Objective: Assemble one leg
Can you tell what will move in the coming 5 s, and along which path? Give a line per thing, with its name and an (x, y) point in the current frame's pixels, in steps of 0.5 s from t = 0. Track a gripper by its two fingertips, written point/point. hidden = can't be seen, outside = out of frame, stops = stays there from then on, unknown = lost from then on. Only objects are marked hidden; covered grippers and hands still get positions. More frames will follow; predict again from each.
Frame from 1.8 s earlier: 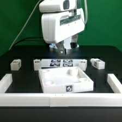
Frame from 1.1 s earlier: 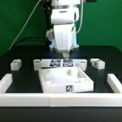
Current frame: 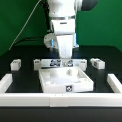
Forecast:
white square tabletop: (65, 80) (65, 80) (65, 80) (63, 80) (62, 80) (69, 81) (84, 83) (88, 84) stops
gripper: (65, 65)/(63, 58) (61, 72)/(58, 64) (61, 74)/(59, 65) (60, 70)/(59, 69) (59, 70)/(59, 69) (70, 70)/(70, 69) (82, 72)/(82, 71) (84, 73)/(84, 72) (85, 77)/(83, 69) (84, 76)/(83, 67) (85, 63)/(88, 56)

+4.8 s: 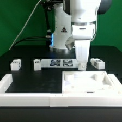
white table leg with tags: (98, 64) (98, 64) (98, 64) (98, 64) (98, 64) (98, 64) (98, 64) (98, 64) (98, 63) (99, 63) (99, 52)
gripper: (84, 66)/(85, 59) (85, 63)/(88, 56) (83, 62)/(94, 57) (94, 60)/(107, 56) (94, 59)/(107, 55) (95, 60)/(107, 56) (93, 61)/(105, 56) (93, 62)/(105, 57) (96, 61)/(102, 58) (97, 61)/(102, 58) (97, 49)/(102, 47)

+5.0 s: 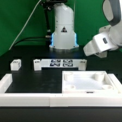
white table leg with tags: (99, 52) (96, 51) (93, 49) (92, 47) (97, 50) (102, 54) (100, 57) (102, 59) (110, 64) (108, 66) (109, 71)
gripper: (97, 49)/(102, 47) (98, 48)/(104, 46) (86, 46)/(93, 44) (87, 45)/(93, 44) (96, 48)/(103, 46) (100, 54)/(107, 52) (90, 53)/(98, 53) (96, 58)/(104, 57) (103, 64)/(112, 62) (102, 64)/(111, 63) (103, 70)/(111, 69)

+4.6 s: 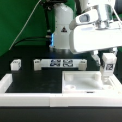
white square tabletop: (89, 84) (88, 84) (88, 84) (86, 84) stops
white table leg with tags: (108, 67) (109, 72) (109, 75) (106, 76) (105, 76) (105, 76) stops
gripper: (102, 66)/(110, 64) (103, 71)/(111, 69) (103, 75)/(112, 73) (100, 75)/(108, 74) (95, 76)/(113, 73) (94, 70)/(113, 67) (94, 69)/(113, 65) (96, 69)/(116, 65) (95, 69)/(116, 65) (92, 68)/(113, 67) (97, 68)/(109, 67)

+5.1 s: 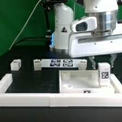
white square tabletop: (85, 83) (86, 83) (85, 83) (86, 83) (86, 83) (86, 83) (86, 83) (86, 82) (88, 81) stops
white table leg with tags: (104, 75) (104, 75) (104, 75) (106, 75) (106, 75) (106, 75) (107, 74) (108, 74) (108, 74) (106, 74) (105, 75)
gripper: (98, 68)/(108, 67) (99, 68)/(108, 67) (102, 67)/(110, 68) (108, 66)/(112, 69) (103, 67)/(119, 70) (97, 71)/(118, 70) (101, 73)/(119, 69) (104, 72)/(115, 70) (105, 72)/(113, 71) (101, 72)/(111, 72) (102, 72)/(109, 73)

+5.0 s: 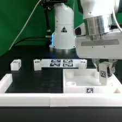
white table leg with tags: (105, 75) (107, 75) (108, 75) (108, 75) (108, 75) (108, 75) (108, 75) (107, 76) (107, 76) (108, 77) (108, 77)
gripper: (102, 72)/(109, 73) (106, 72)/(110, 74) (102, 71)/(118, 73) (100, 73)/outside (101, 74)/(120, 70) (105, 73)/(113, 72) (104, 73)/(113, 72) (101, 73)/(110, 74) (105, 72)/(109, 75) (106, 72)/(109, 75) (100, 72)/(117, 74)

